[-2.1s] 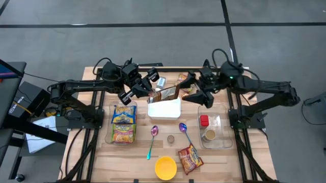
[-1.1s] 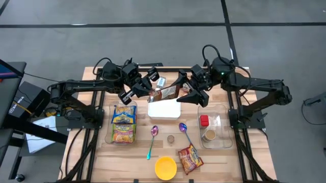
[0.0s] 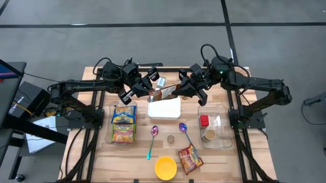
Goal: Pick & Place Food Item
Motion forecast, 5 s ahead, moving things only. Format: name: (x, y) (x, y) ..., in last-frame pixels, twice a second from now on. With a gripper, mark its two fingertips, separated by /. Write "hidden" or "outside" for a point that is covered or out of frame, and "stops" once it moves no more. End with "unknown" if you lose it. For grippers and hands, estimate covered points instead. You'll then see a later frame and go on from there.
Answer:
brown seasoning packet: (164, 94) (164, 94) (164, 94) (164, 93) (164, 92) (165, 92) (166, 92) (168, 93) (169, 94) (169, 95) (177, 105)
robot's left gripper: (154, 93)/(153, 94) (154, 93)/(153, 94) (157, 90)/(152, 94) (160, 86)/(148, 96) (160, 84)/(147, 95) (160, 82)/(148, 94) (161, 79)/(153, 91) (145, 85)/(141, 97) (140, 90)/(136, 102) stops
robot's right gripper: (172, 93)/(172, 93) (172, 93)/(172, 93) (172, 93)/(172, 93) (172, 93)/(172, 93) (172, 93)/(172, 93) (172, 93)/(172, 93) (172, 94)/(172, 94) (172, 95)/(172, 95) (172, 96)/(172, 96) (172, 96)/(172, 96) (179, 108)/(179, 108)

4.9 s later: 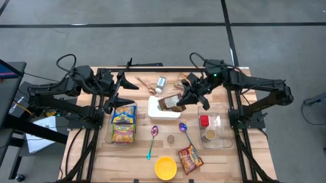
brown seasoning packet: (172, 103) (194, 114) (211, 115) (213, 113) (214, 112) (212, 111) (209, 110) (207, 110) stops
robot's right gripper: (177, 104)/(177, 104) (195, 116)/(195, 116) (213, 118)/(213, 118) (220, 112)/(220, 112) (219, 113)/(219, 113) (213, 109)/(213, 109) (209, 110)/(209, 110) (205, 110)/(205, 109) (202, 110)/(202, 104) (201, 101)/(202, 94) (199, 97)/(200, 91)

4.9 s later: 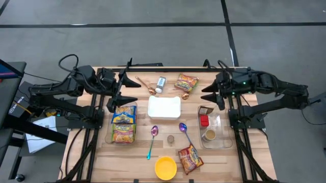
robot's left gripper: (141, 86)/(138, 99) (141, 86)/(138, 99) (139, 62)/(145, 71) (150, 52)/(159, 58) (163, 51)/(172, 55) (162, 57)/(171, 60) (163, 73)/(171, 76) (160, 76)/(170, 79) (160, 78)/(169, 80) (159, 80)/(168, 82) (159, 80)/(167, 82)
robot's right gripper: (201, 97)/(201, 91) (195, 100)/(196, 94) stops

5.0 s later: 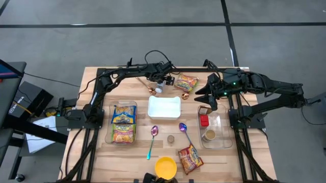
white-capped spice bottle: (160, 84) (160, 84) (163, 82) (171, 73) (167, 79) (162, 91) (168, 83) (175, 76) stops
robot's left gripper: (159, 80)/(167, 82) (160, 81)/(165, 82) (162, 79)/(167, 80) (172, 67)/(177, 66) (168, 74)/(171, 72) (161, 92)/(163, 87) (165, 79)/(165, 73) (172, 74)/(171, 68) stops
robot's right gripper: (194, 99)/(195, 94) (194, 99)/(195, 94) (194, 99)/(195, 94) (195, 99)/(196, 93) (199, 96)/(200, 90) (196, 96)/(196, 89) (193, 94)/(193, 85) (192, 87)/(193, 77) (183, 89)/(185, 76) (177, 91)/(178, 78) (175, 88)/(176, 76)

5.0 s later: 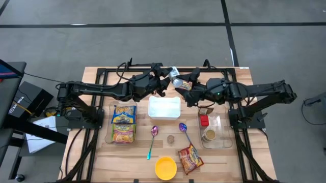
white-capped spice bottle: (175, 77) (175, 76) (175, 76) (177, 74) (183, 72) (195, 83) (207, 104) (217, 114) (220, 120) (218, 120) (216, 121)
robot's left gripper: (173, 75)/(172, 69) (173, 74)/(172, 68) (173, 74)/(172, 68) (171, 72)/(172, 66) (165, 66)/(168, 61) (148, 50)/(153, 47) (144, 47)/(150, 46) (145, 49)/(152, 48) stops
robot's right gripper: (175, 88)/(176, 76) (176, 85)/(177, 75) (176, 85)/(176, 77) (176, 83)/(177, 76) (181, 77)/(184, 70) (193, 87)/(196, 79) (205, 108)/(206, 101) (216, 117)/(218, 110) (219, 119)/(222, 113) (217, 118)/(221, 114) (215, 120)/(219, 115)

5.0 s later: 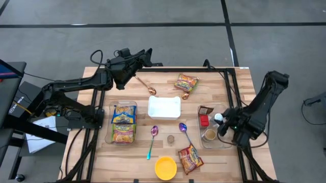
white-capped spice bottle: (216, 121) (215, 124) (214, 125) stops
robot's left gripper: (145, 50)/(152, 49) (145, 50)/(152, 49) (146, 50)/(152, 49) (146, 50)/(153, 50) (146, 50)/(153, 50) (146, 50)/(153, 50) (146, 50)/(153, 50) (146, 50)/(153, 50) (151, 52)/(158, 54) (156, 56)/(162, 60) (157, 57)/(163, 62)
robot's right gripper: (215, 120)/(219, 115) (213, 122)/(218, 118) (213, 123)/(217, 119) (211, 126)/(216, 122) (210, 129)/(215, 124) (211, 128)/(215, 122) (212, 124)/(216, 119) (210, 116)/(215, 112) (214, 103)/(217, 99) (226, 85)/(228, 80) (228, 80)/(231, 74)

